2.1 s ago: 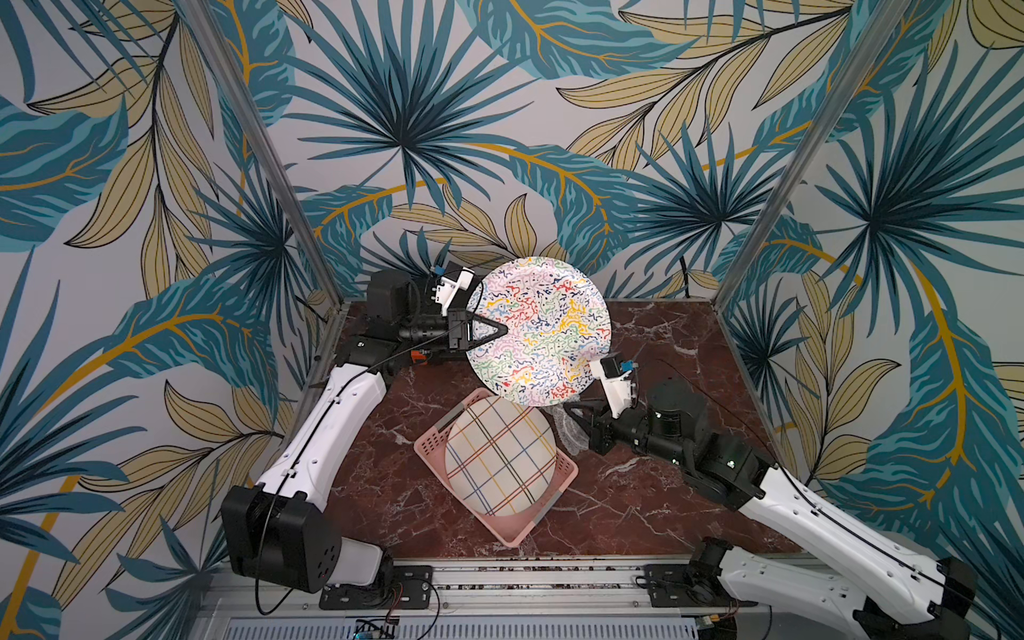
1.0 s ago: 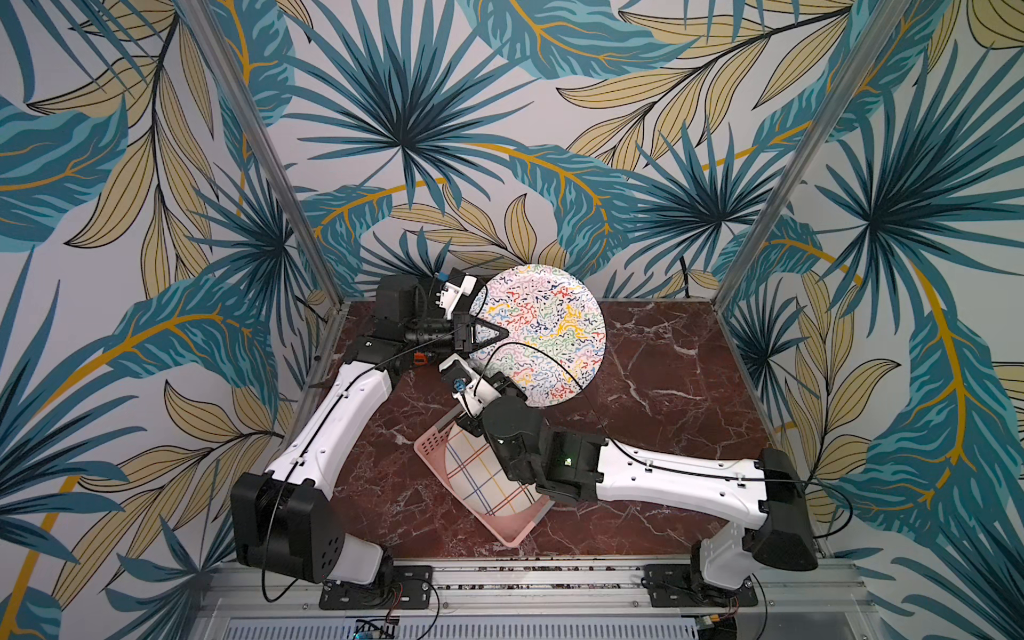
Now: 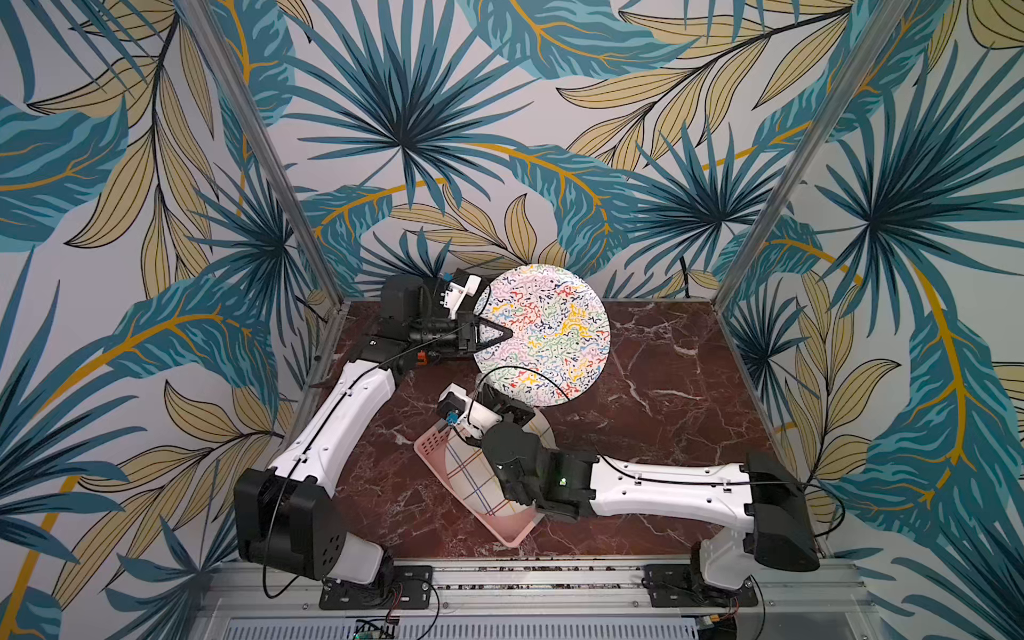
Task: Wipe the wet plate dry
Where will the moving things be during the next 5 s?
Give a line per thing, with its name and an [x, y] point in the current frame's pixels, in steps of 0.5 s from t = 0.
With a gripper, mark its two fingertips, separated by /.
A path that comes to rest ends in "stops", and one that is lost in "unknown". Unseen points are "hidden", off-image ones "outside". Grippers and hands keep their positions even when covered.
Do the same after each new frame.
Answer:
multicolored speckled plate: [542, 336] [535, 322] [530, 343] [529, 355] [538, 373] [547, 387] [575, 370] [623, 347] [632, 352] [625, 340] [622, 347]
gray striped cloth: [515, 395] [554, 392] hidden [613, 490] [602, 475] stops
robot's left gripper: [509, 335]/[509, 334] [502, 325]/[503, 325] [499, 343]/[500, 343] [503, 355]/[504, 356] [511, 372]/[512, 372] [516, 381]/[516, 381] [505, 363]/[517, 370] [445, 361]/[475, 375] [442, 407]/[470, 421] stops
robot's right gripper: [487, 382]/[488, 381] [606, 374]/[607, 373] [637, 427]/[638, 427] [592, 456]/[631, 457] [594, 413]/[620, 415] [595, 397]/[604, 397] [609, 376]/[609, 376] [653, 361]/[654, 362] [654, 364]/[654, 365] [646, 358]/[647, 362] [650, 363]/[664, 389]

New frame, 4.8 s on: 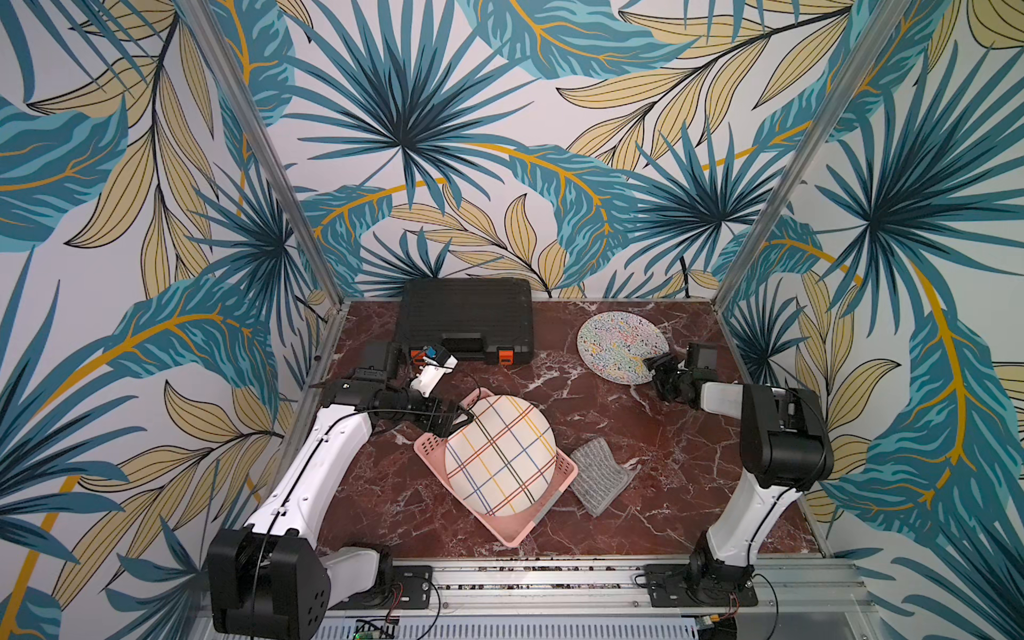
white plaid plate: [501, 454] [501, 454] [501, 454] [502, 453] [500, 448] [491, 436] [501, 415] [518, 406] [523, 408] [534, 397] [522, 394]
pink plastic basket: [496, 466] [496, 466] [496, 466] [497, 465] [496, 459] [487, 447] [483, 438] stops
robot's left gripper: [444, 404]/[472, 418] [442, 404]/[470, 418] [440, 403]/[470, 416] [440, 403]/[470, 416] [440, 403]/[470, 416] [440, 403]/[470, 416] [435, 401]/[466, 413] [446, 385]/[475, 395] [469, 387]/[485, 394] [459, 374]/[483, 383] [474, 382]/[487, 386]
robot's right gripper: [645, 361]/[652, 378] [623, 364]/[644, 385] [550, 448]/[575, 450] [532, 466]/[562, 464] [524, 451]/[548, 449] [525, 423]/[536, 423] [526, 405]/[527, 405] [565, 396]/[565, 396] [560, 403]/[561, 403] [580, 392]/[580, 392] [569, 387]/[569, 387]

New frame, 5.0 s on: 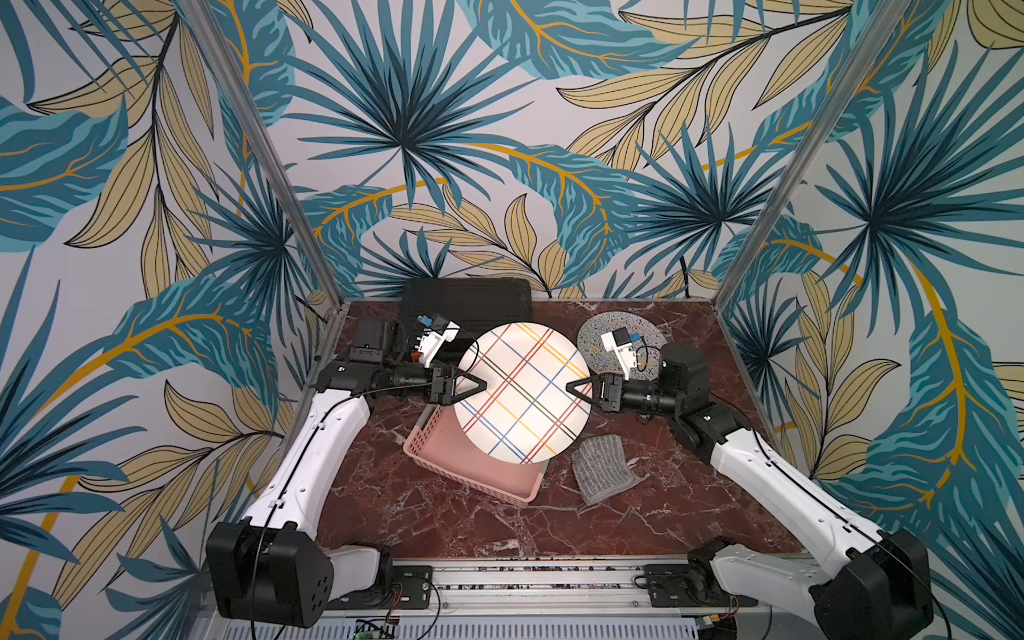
gray striped cloth: [605, 470] [605, 470] [605, 470] [605, 470] [595, 461] [585, 424] [515, 350] [512, 341] [538, 350] [488, 358] [538, 373]
robot's right gripper: [569, 387]/[569, 387] [565, 387]/[566, 387] [594, 402]/[614, 407] [594, 469]/[622, 471] [587, 462]/[604, 463] [614, 422]/[615, 422] [529, 354]/[530, 353] [528, 342]/[529, 342] [545, 352]/[546, 352] [482, 363]/[484, 363] [559, 377]/[561, 377]

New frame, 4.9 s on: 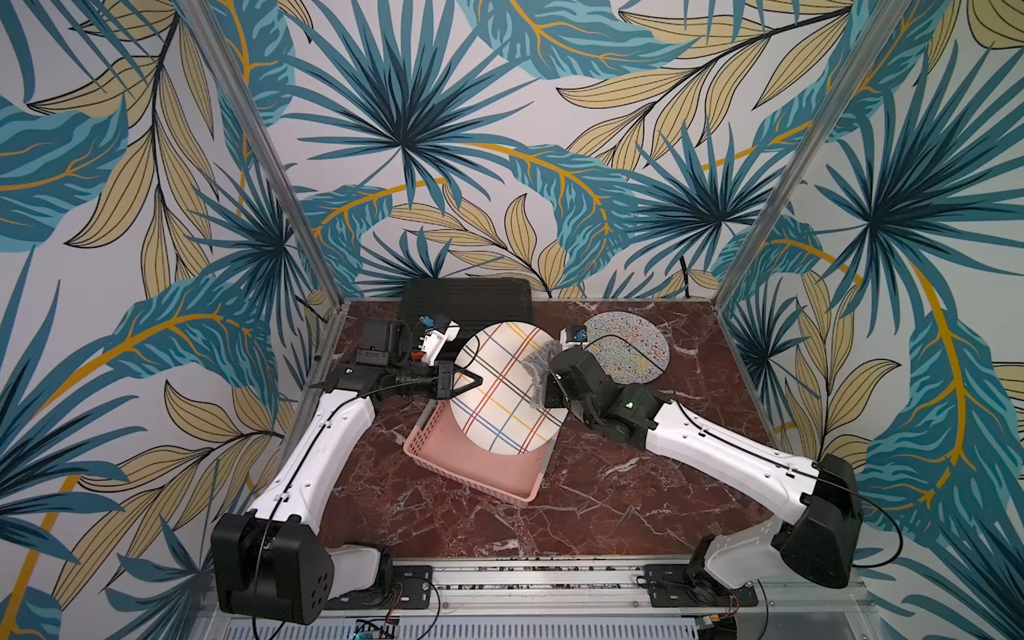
white plaid plate: [510, 389] [509, 387] [509, 387] [507, 384] [503, 384] [509, 387] [522, 413] [536, 444] [537, 439] [533, 434] [529, 430]
gray striped cloth: [546, 370] [506, 387] [463, 412] [546, 400] [510, 421] [513, 414] [576, 333] [516, 333] [512, 367] [527, 372] [541, 369]
robot's left gripper: [481, 382]/[482, 382] [480, 381]/[481, 381] [479, 381]/[480, 381] [479, 378]/[480, 379] [477, 379]/[478, 379] [479, 379]/[480, 379] [494, 404]/[495, 405] [511, 426]/[511, 428] [512, 421]/[513, 423] [514, 418]/[515, 420] [506, 412]/[507, 414]
robot's right gripper: [551, 374]/[553, 374] [514, 390]/[515, 390] [463, 411]/[464, 411] [548, 406]/[549, 405] [524, 419]/[526, 419] [501, 424]/[502, 424] [591, 328]/[592, 328] [515, 338]/[515, 338] [502, 382]/[503, 382] [513, 392]/[514, 392] [542, 388]/[543, 388]

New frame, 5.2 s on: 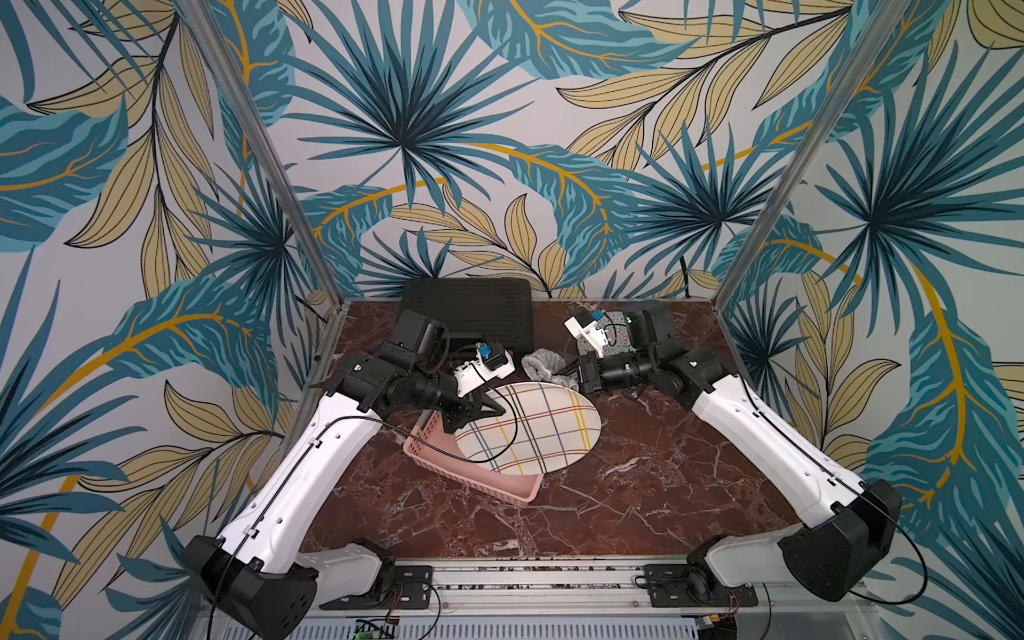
white plaid plate: [528, 429] [520, 416] [512, 402] [517, 385] [521, 382] [518, 369] [517, 363] [516, 369] stops
gray striped cloth: [547, 368] [557, 365] hidden hidden [576, 406] [575, 423] [559, 431] [485, 386] [511, 373] [588, 402] [613, 472]
robot's left gripper: [502, 407]/[502, 410] [491, 394]/[492, 396] [486, 367]/[487, 369] [486, 353]/[487, 354] [489, 350]/[489, 350] [486, 343]/[487, 342] [485, 340]/[486, 339] [485, 340]/[486, 339] [484, 337]/[485, 337] [484, 336]/[485, 336] [484, 346]/[485, 346]
robot's right gripper: [547, 386]/[547, 386] [557, 383]/[557, 383] [562, 392]/[562, 392] [566, 400]/[567, 400] [571, 402]/[572, 402] [565, 417]/[566, 417] [557, 420]/[558, 419] [532, 426]/[534, 425] [504, 421]/[505, 420] [469, 404]/[470, 403] [456, 360]/[458, 360]

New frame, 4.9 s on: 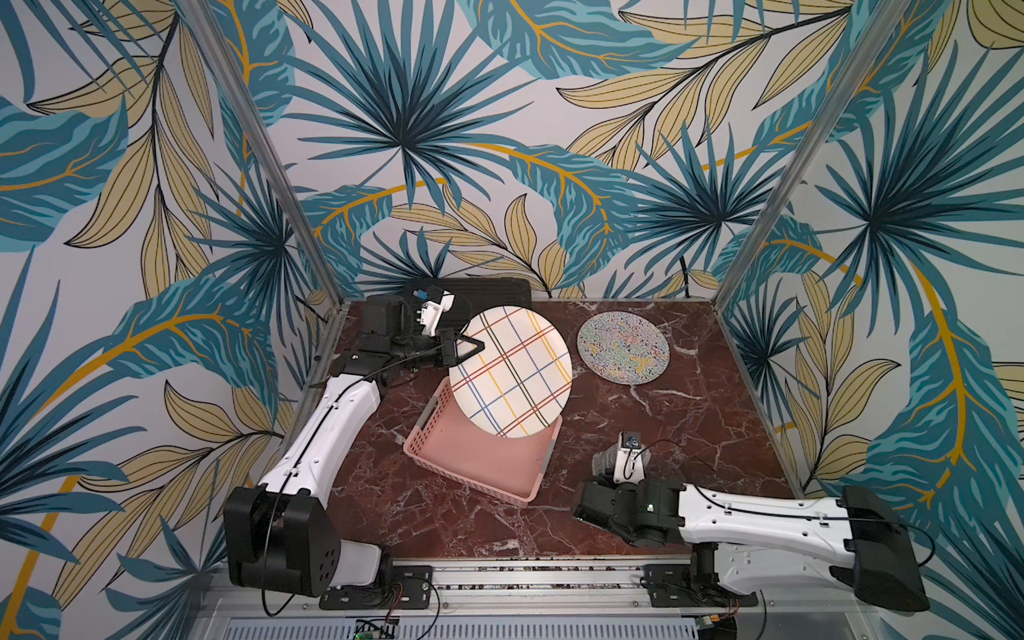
white plaid plate: [510, 371] [510, 373] [513, 384] [518, 394] [525, 400] [530, 405] [547, 391] [614, 350] [628, 344] stops
robot's left gripper: [485, 345]/[486, 344] [483, 348]/[484, 347] [481, 346]/[483, 346] [481, 348]/[482, 348] [490, 359]/[490, 359] [503, 370]/[504, 370] [492, 354]/[505, 361] [435, 348]/[467, 361] [423, 385]/[456, 398] stops
robot's right gripper: [451, 368]/[453, 367] [561, 375]/[562, 375] [618, 464]/[624, 465] [592, 460]/[629, 465] [590, 417]/[611, 419] [575, 402]/[582, 401] [582, 387]/[582, 387] [647, 359]/[648, 360] [652, 346]/[652, 347] [648, 344]/[648, 345] [647, 348]/[649, 355]

